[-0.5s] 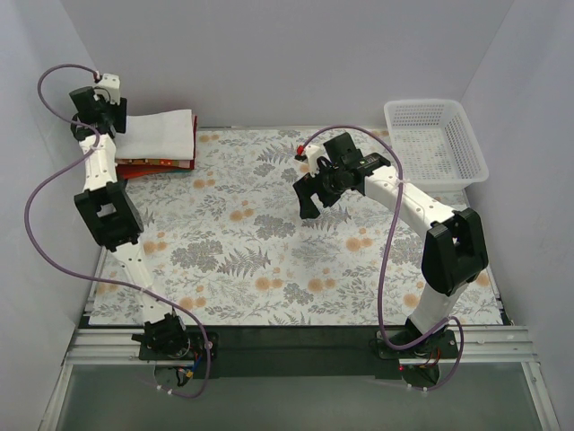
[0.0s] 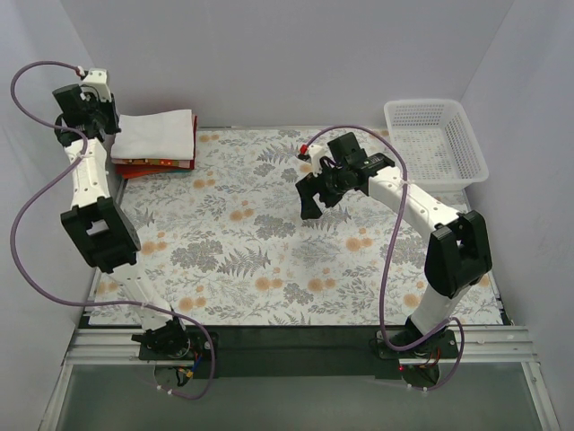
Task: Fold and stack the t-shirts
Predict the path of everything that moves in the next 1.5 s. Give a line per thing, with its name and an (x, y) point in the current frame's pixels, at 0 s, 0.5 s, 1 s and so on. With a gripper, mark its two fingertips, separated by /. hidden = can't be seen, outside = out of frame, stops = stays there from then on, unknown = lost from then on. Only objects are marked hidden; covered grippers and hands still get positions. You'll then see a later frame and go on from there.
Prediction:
robot's left gripper: (113, 119)/(118, 119) (120, 161)/(125, 161) (100, 143)/(131, 139) (205, 191)/(233, 196)
robot's right gripper: (302, 216)/(319, 201) (306, 216)/(324, 201) (332, 198)/(353, 184) (367, 218)/(390, 205)

